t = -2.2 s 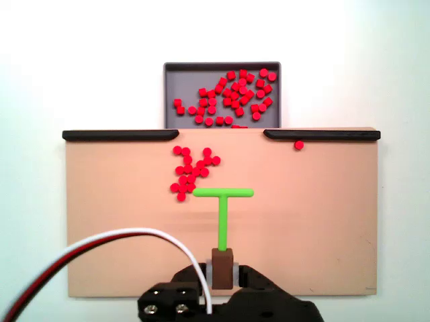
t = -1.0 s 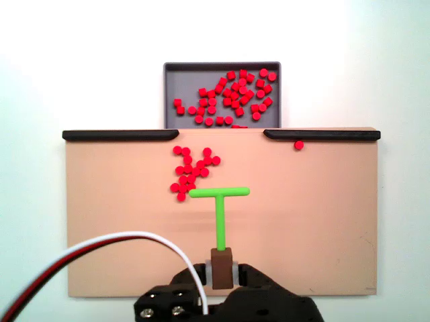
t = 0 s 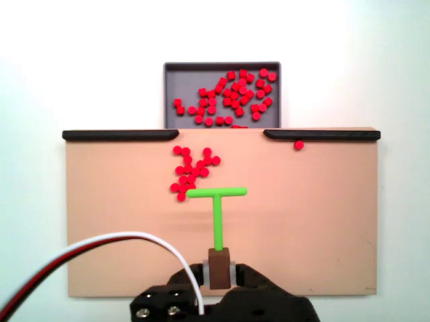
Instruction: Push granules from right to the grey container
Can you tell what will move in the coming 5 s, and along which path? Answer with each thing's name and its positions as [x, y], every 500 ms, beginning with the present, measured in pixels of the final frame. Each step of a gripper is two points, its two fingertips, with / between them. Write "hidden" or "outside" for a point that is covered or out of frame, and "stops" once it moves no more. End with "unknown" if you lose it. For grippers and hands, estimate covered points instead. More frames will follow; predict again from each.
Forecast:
green T-shaped pusher with brown handle: [218, 236] [227, 237] [294, 260] [348, 241] [345, 223] [355, 207] [356, 193] [351, 186] [345, 182] [340, 179] [335, 178]
black robot gripper: [206, 268]/[233, 268] [220, 270]/[247, 266] [313, 294]/[331, 274] [374, 267]/[384, 244] [370, 248]/[380, 225] [379, 229]/[388, 208] [379, 214]/[389, 193] [374, 206]/[384, 186] [369, 201]/[378, 182] [364, 198]/[372, 179] [359, 196]/[367, 177]

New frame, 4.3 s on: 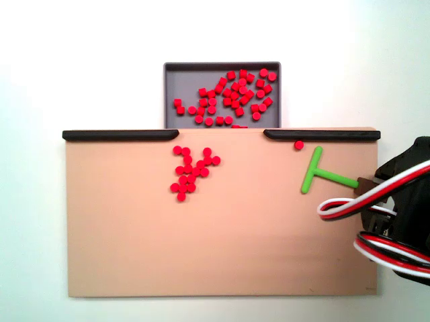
red cylindrical granule: [299, 145] [299, 145] [299, 145] [295, 144] [288, 144] [283, 144] [279, 144] [273, 143] [266, 142] [261, 141] [257, 140]
green T-shaped pusher with brown handle: [342, 180] [337, 178] [332, 177] [327, 175] [321, 173] [316, 173] [312, 172] [306, 170] [299, 169] [294, 168] [289, 165]
black robot gripper: [365, 199]/[374, 180] [361, 197]/[369, 178] [356, 195]/[364, 176] [352, 193]/[359, 175] [345, 191]/[353, 173] [340, 190]/[348, 172] [336, 188]/[344, 170] [331, 187]/[338, 169] [324, 186]/[330, 168] [319, 184]/[325, 166] [313, 183]/[320, 164]

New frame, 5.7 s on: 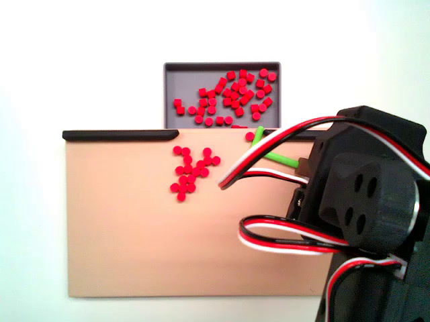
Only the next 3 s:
red cylindrical granule: [250, 137] hidden hidden hidden [247, 118] stops
green T-shaped pusher with brown handle: [283, 160] [279, 155] [263, 146] [262, 99] [234, 219] [221, 280] [225, 279]
black robot gripper: [303, 180]/[312, 162] [297, 176]/[308, 158] [277, 167]/[290, 150] [263, 144]/[289, 131] [225, 256]/[252, 254] [206, 313]/[234, 315] [211, 312]/[239, 313]

